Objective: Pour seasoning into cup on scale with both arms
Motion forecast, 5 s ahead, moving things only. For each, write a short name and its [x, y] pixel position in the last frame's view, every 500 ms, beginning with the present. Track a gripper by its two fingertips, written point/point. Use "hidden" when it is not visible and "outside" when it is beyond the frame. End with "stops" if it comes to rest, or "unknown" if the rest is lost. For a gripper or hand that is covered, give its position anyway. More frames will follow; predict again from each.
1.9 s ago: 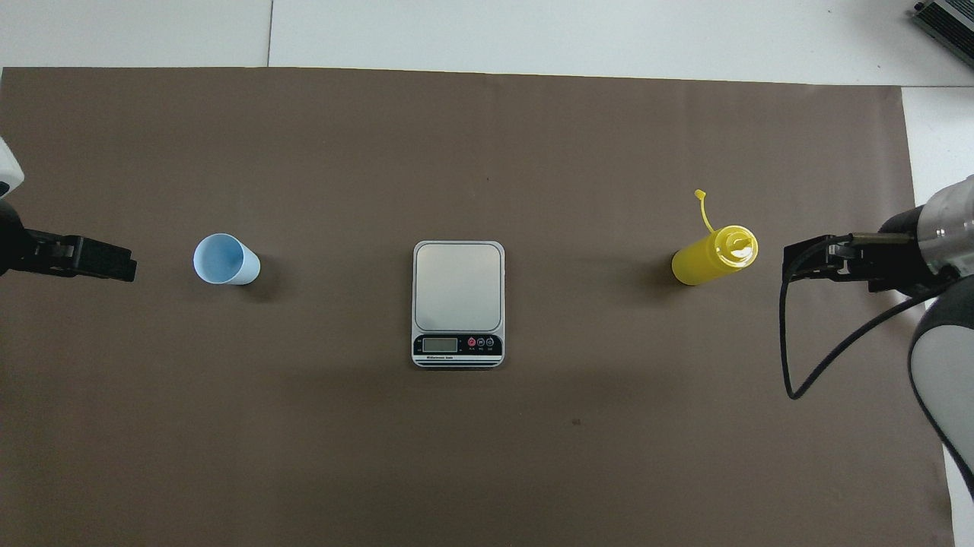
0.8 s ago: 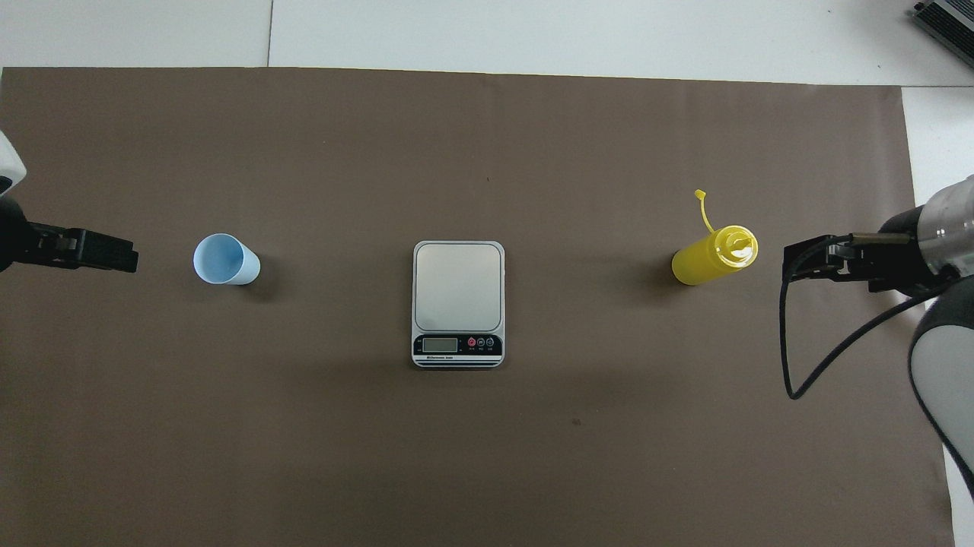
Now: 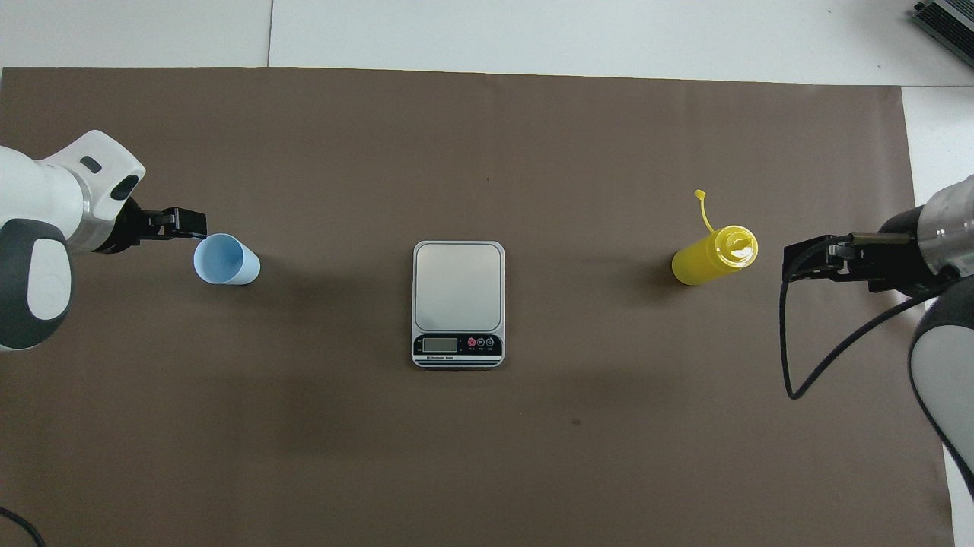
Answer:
light blue cup: [227, 260] [227, 260] [227, 260] [230, 245] [237, 223] [303, 217] [385, 224] [445, 248] [450, 263] [452, 273] [455, 278]
robot's left gripper: [197, 231]/[135, 238] [220, 249]/[163, 256] [224, 251]/[188, 256] [207, 249]/[204, 250] [214, 220]/[211, 220] [292, 227]/[290, 228] [389, 238]/[386, 239] [434, 269]/[432, 270] [432, 274]/[429, 275] [439, 282]/[432, 285] [417, 238]/[361, 261]

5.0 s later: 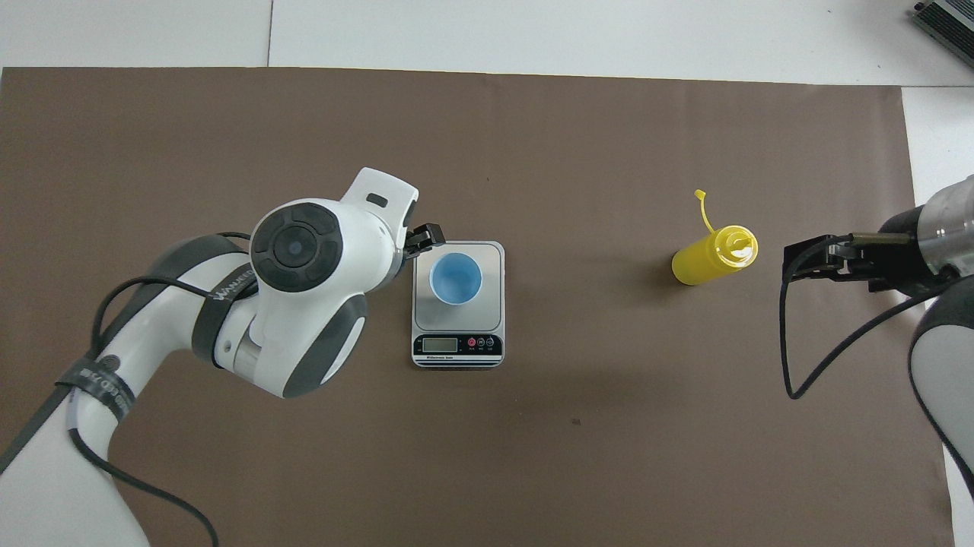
robot's left gripper: [420, 240]/[365, 263] [308, 224]/[242, 237] [209, 246]/[137, 244] [156, 255]/[75, 250] [127, 256]/[42, 251] [121, 256]/[36, 249] [123, 256]/[37, 247] [118, 251]/[30, 242] [118, 252]/[31, 243] stops
robot's right gripper: [872, 280]/[790, 271] [872, 280]/[790, 271] [872, 280]/[790, 271] [879, 297]/[796, 287] [884, 279]/[802, 274] [844, 232]/[777, 256] [811, 219]/[769, 258] [784, 224]/[755, 268] [757, 241]/[731, 284] [727, 242]/[702, 283] [711, 237]/[686, 278]

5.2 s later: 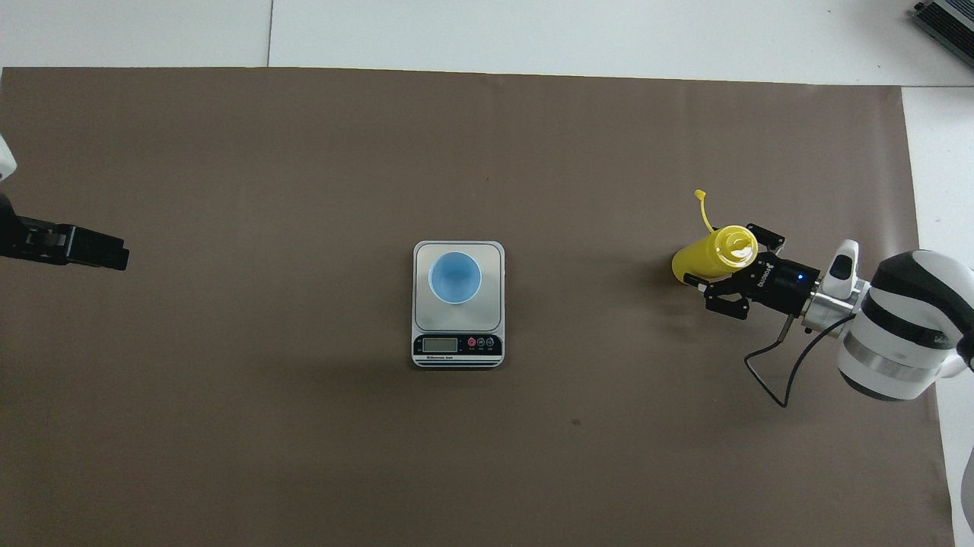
yellow squeeze bottle: [714, 255] [708, 245] [683, 223] [633, 208] [611, 203] [597, 185] [599, 175] [580, 186] [557, 204] [572, 208] [578, 208]
robot's right gripper: [710, 232]/[685, 274] [694, 227]/[677, 255] [677, 206]/[658, 235] [623, 189]/[602, 218] [596, 176]/[577, 208] [599, 156]/[584, 190] [597, 151]/[583, 186] [585, 165]/[572, 200] [577, 182]/[567, 218] [571, 183]/[573, 218] [567, 185]/[576, 218]

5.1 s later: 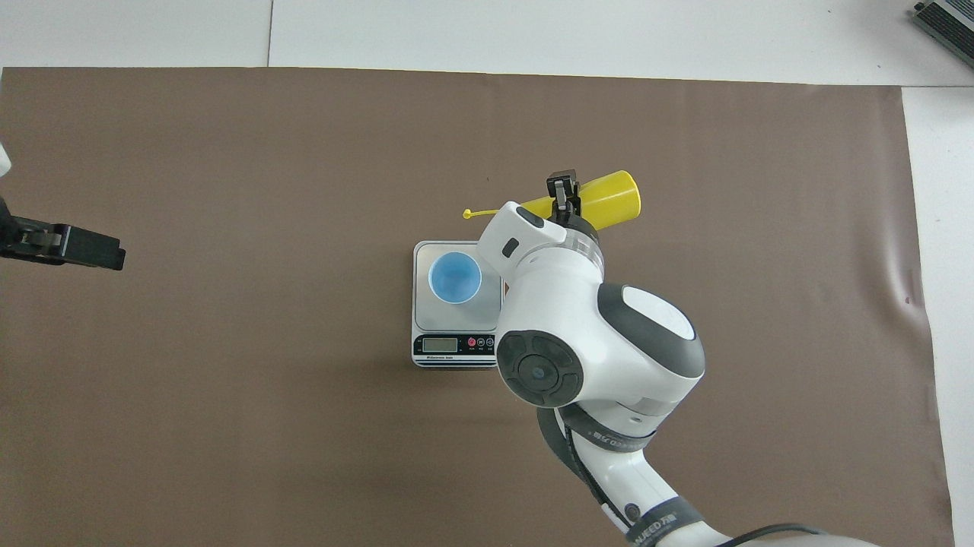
yellow squeeze bottle: [578, 208] [556, 215] [543, 219] [546, 217] [550, 216] [556, 215] [573, 216] [591, 221] [616, 213] [661, 193] [675, 204]
robot's right gripper: [564, 185]/[575, 217] [543, 193]/[558, 222] [541, 192]/[559, 220] [542, 191]/[558, 220] [539, 189]/[555, 217] [558, 180]/[567, 212] [578, 187]/[577, 223] [601, 197]/[590, 233] [636, 187]/[619, 221] [657, 187]/[640, 218] [670, 204]/[655, 233]

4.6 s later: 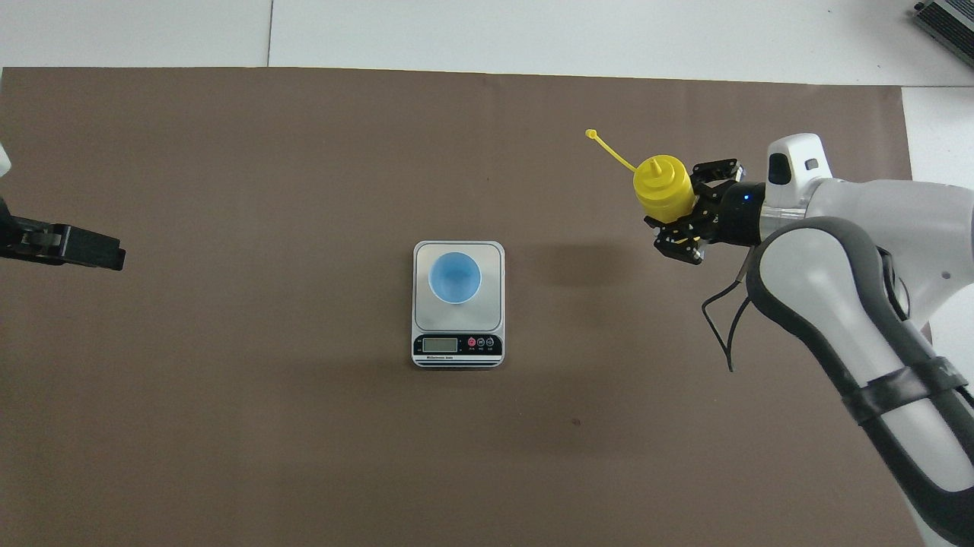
yellow squeeze bottle: [667, 193] [678, 207] [691, 236] [696, 257] [696, 259] stops
robot's right gripper: [661, 190]/[645, 220] [666, 213]/[650, 241] [683, 233]/[670, 262] [681, 237]/[666, 270] [696, 227]/[673, 275] [705, 248]/[690, 299] [737, 257]/[727, 309] [773, 242]/[751, 291] [783, 240]/[742, 282] [780, 241]/[718, 262] [836, 211]/[759, 222]

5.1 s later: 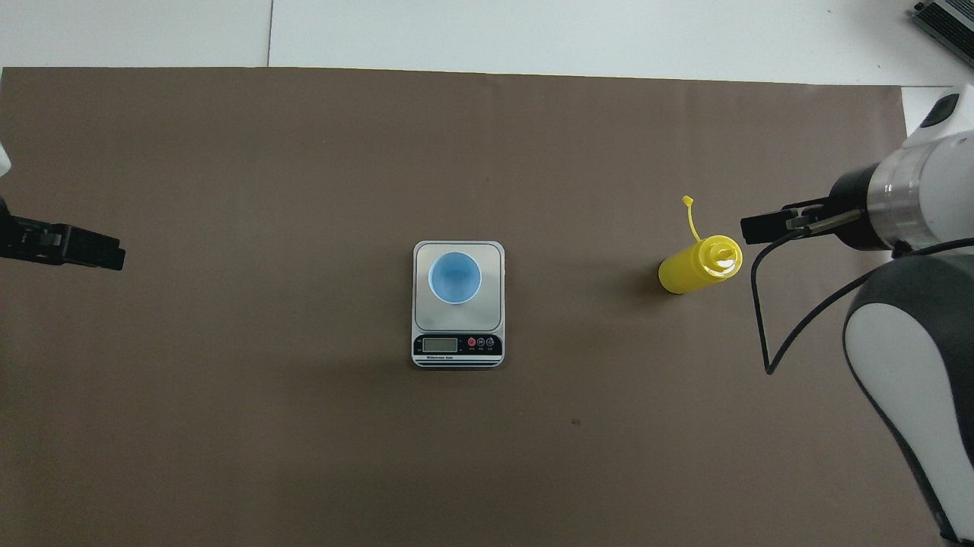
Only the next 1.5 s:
robot's right gripper: [844, 221]/[764, 229] [850, 261]/[769, 262] [858, 273]/[777, 273] [858, 274]/[778, 274]

